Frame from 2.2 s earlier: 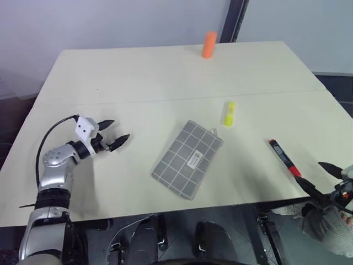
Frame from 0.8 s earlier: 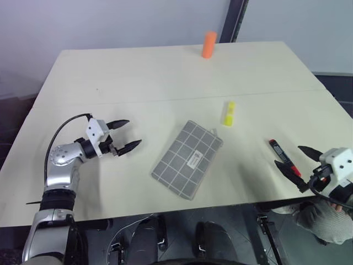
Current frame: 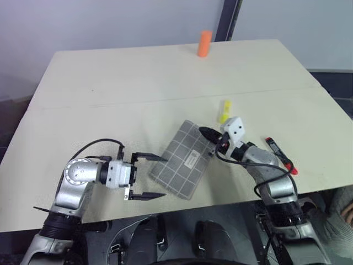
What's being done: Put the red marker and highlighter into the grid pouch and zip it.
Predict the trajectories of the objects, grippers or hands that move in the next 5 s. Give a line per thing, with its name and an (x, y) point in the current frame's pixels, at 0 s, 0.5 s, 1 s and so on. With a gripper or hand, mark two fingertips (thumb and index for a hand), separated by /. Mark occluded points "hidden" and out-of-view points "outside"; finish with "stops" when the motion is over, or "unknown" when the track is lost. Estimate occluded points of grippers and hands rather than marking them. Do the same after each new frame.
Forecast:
gray grid pouch: (185, 160) (183, 158) (187, 151) (184, 137) (179, 126) (192, 139) (188, 141) (184, 144) (183, 144) (183, 142) (185, 139)
left gripper: (168, 161)/(166, 194) (179, 163)/(173, 193) (187, 168)/(182, 182) (176, 156)/(175, 160) (162, 136)/(162, 141) (163, 142)/(163, 149) (166, 149)/(165, 156) (168, 157)/(166, 163) (171, 162)/(169, 166) (172, 161)/(168, 165) (173, 159)/(169, 163)
right gripper: (201, 131)/(199, 128) (202, 135)/(201, 132) (204, 135)/(203, 133) (211, 134)/(218, 127) (219, 133)/(237, 119) (218, 140)/(233, 123) (214, 145)/(223, 134) (210, 150)/(213, 146) (197, 157)/(200, 154) (187, 164)/(190, 161) (185, 174)/(188, 166)
human hand: (347, 206)/(341, 214) (348, 204)/(341, 213) (342, 194)/(333, 203) (340, 188)/(333, 196) (344, 188)/(338, 196) (347, 195)/(338, 208) (345, 196)/(336, 207) (343, 196)/(334, 207) stops

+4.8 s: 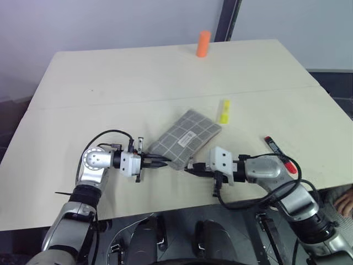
gray grid pouch: (185, 139) (185, 138) (184, 138) (177, 134) (178, 132) (178, 131) (178, 130) (178, 129) (181, 131) (185, 134) (192, 149)
yellow highlighter: (225, 112) (225, 112) (225, 112) (225, 112) (225, 112) (224, 115) (226, 120) (227, 126) (221, 139) (213, 145) (202, 155)
left gripper: (172, 161)/(168, 165) (173, 157)/(170, 161) (175, 154)/(171, 158) (169, 151)/(166, 155) (170, 149)/(168, 154) (171, 148)/(169, 153) (171, 146)/(169, 151) (171, 144)/(169, 149) (173, 146)/(170, 151) (175, 149)/(172, 154) (180, 163)/(175, 167)
right gripper: (184, 170)/(187, 167) (187, 179)/(189, 164) (189, 188)/(191, 162) (217, 153)/(235, 136) (223, 118)/(234, 113) (222, 116)/(229, 113) (224, 126)/(231, 121) (226, 135)/(234, 129) (220, 147)/(227, 140) (211, 151)/(216, 142) (205, 163)/(208, 152)
human hand: (343, 193)/(334, 204) (344, 194)/(334, 206) (345, 195)/(335, 207) (343, 189)/(335, 196) (341, 189)/(332, 199) outside outside outside outside (345, 185)/(337, 193) (348, 198)/(339, 208)

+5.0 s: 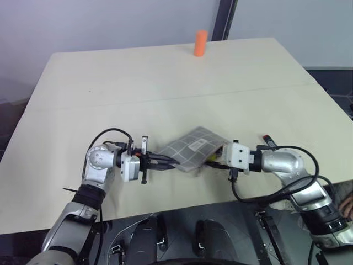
gray grid pouch: (192, 149) (194, 151) (194, 144) (195, 142) (196, 142) (197, 142) (198, 142) (198, 142) (201, 145) stops
red and black marker: (280, 154) (280, 154) (281, 155) (274, 151) (267, 146) (243, 144) (239, 151) (240, 153) (222, 150) hidden hidden
left gripper: (180, 163)/(175, 167) (180, 163)/(176, 168) (180, 158)/(176, 163) (181, 157)/(178, 162) (183, 156)/(179, 161) (184, 156)/(181, 161) (185, 157)/(182, 162) (185, 157)/(182, 162) (187, 159)/(183, 164) (188, 159)/(184, 164) (187, 156)/(184, 161)
right gripper: (205, 163)/(208, 152) (201, 167)/(205, 145) (216, 166)/(229, 142) (239, 159)/(252, 143) (256, 158)/(264, 150) (250, 159)/(255, 153) (247, 164)/(253, 158) (250, 164)/(255, 158) (229, 158)/(231, 151) (213, 159)/(216, 149) (225, 160)/(236, 138)
human hand: (348, 198)/(339, 208) (345, 194)/(336, 206) (346, 184)/(340, 190) outside outside outside outside outside outside outside outside

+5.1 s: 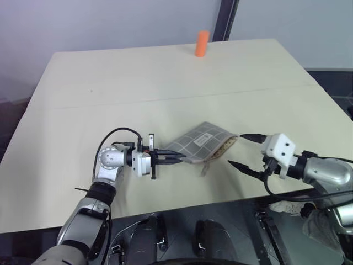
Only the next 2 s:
gray grid pouch: (201, 143) (199, 139) (199, 139) (202, 143) (208, 144)
left gripper: (186, 156)/(184, 161) (186, 153)/(183, 158) (185, 153)/(182, 158) (182, 152)/(179, 157) (171, 131)/(173, 149)
right gripper: (227, 161)/(239, 136) (200, 171)/(213, 157) (203, 159)/(209, 155) (242, 151)/(244, 148) (254, 137)/(262, 133)

